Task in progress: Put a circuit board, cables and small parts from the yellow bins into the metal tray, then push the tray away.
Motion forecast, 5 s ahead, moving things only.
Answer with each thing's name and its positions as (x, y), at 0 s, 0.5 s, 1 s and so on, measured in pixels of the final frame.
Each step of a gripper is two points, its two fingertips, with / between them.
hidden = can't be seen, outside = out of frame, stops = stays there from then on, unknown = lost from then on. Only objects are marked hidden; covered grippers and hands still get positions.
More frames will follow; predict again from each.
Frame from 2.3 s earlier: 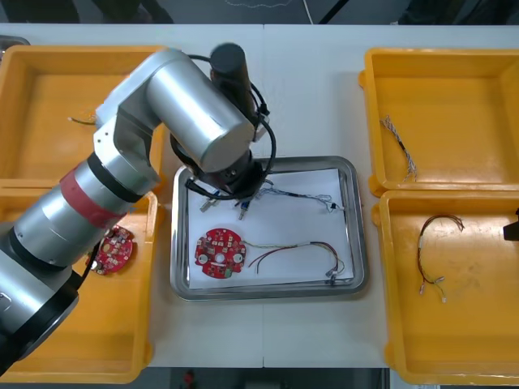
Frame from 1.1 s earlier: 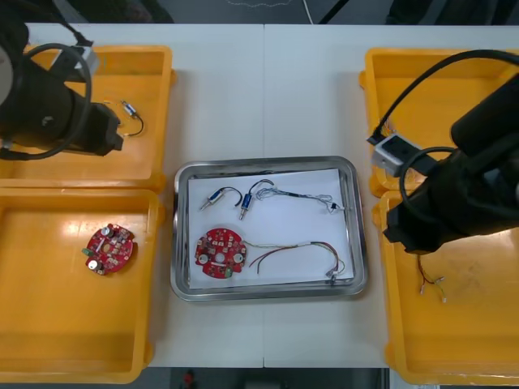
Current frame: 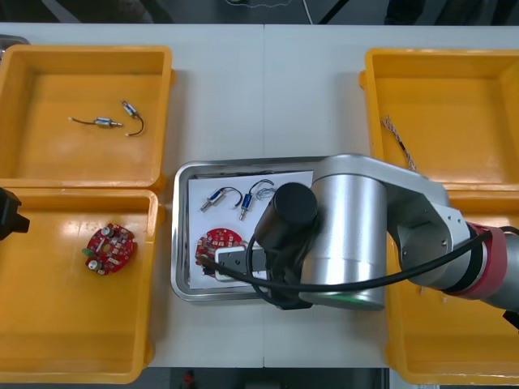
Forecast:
metal tray: (268, 228) (268, 228) (268, 228) (267, 226) (266, 217) (267, 202) (268, 178) (262, 155) (266, 135) (267, 120) (266, 105)
round red circuit board: (221, 253) (221, 253) (221, 253) (220, 253) (219, 246) (221, 231) (225, 203) (219, 179) (221, 157) (222, 140) (221, 125)
small blue and silver motor: (219, 198) (219, 198) (219, 198) (218, 197) (216, 192) (217, 178) (224, 153) (218, 133) (222, 113) hidden hidden
small blue and silver motor: (251, 199) (251, 199) (251, 199) (249, 198) (248, 191) (248, 177) (254, 154) (248, 133) hidden hidden (251, 81)
black and white twisted cable: (299, 198) (299, 198) (299, 198) (298, 196) (295, 188) (296, 174) (301, 153) (293, 134) hidden hidden hidden
multicoloured cable: (297, 255) (297, 255) (297, 255) (296, 253) (295, 244) (296, 229) (298, 204) (292, 180) (294, 159) (293, 145) (291, 132)
robot's right gripper: (278, 287)/(276, 256) (272, 299)/(269, 269) (274, 305)/(271, 277) (271, 295)/(270, 286) (270, 289)/(270, 280) (272, 270)/(271, 262) (274, 243)/(274, 235) (266, 215)/(266, 209) (268, 192)/(268, 185) (264, 175)/(265, 169) (263, 161)/(264, 155)

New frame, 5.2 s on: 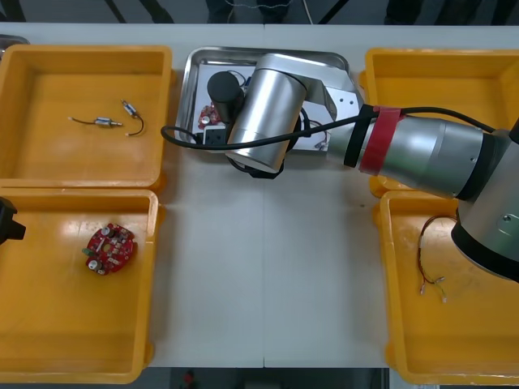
metal tray: (266, 100) (266, 94) (265, 89) stops
small blue and silver motor: (251, 81) (251, 76) (251, 70) hidden hidden (250, 70) stops
multicoloured cable: (290, 126) (291, 120) (291, 114) stops
robot's right gripper: (262, 155)/(263, 149) (261, 147)/(261, 141) (264, 145)/(265, 136) (264, 153)/(265, 128) (261, 164)/(264, 136) (283, 165)/(300, 140) (344, 168)/(371, 156) (423, 176)/(453, 173) (475, 193)/(508, 195) (479, 203)/(510, 206) (478, 205)/(510, 209)

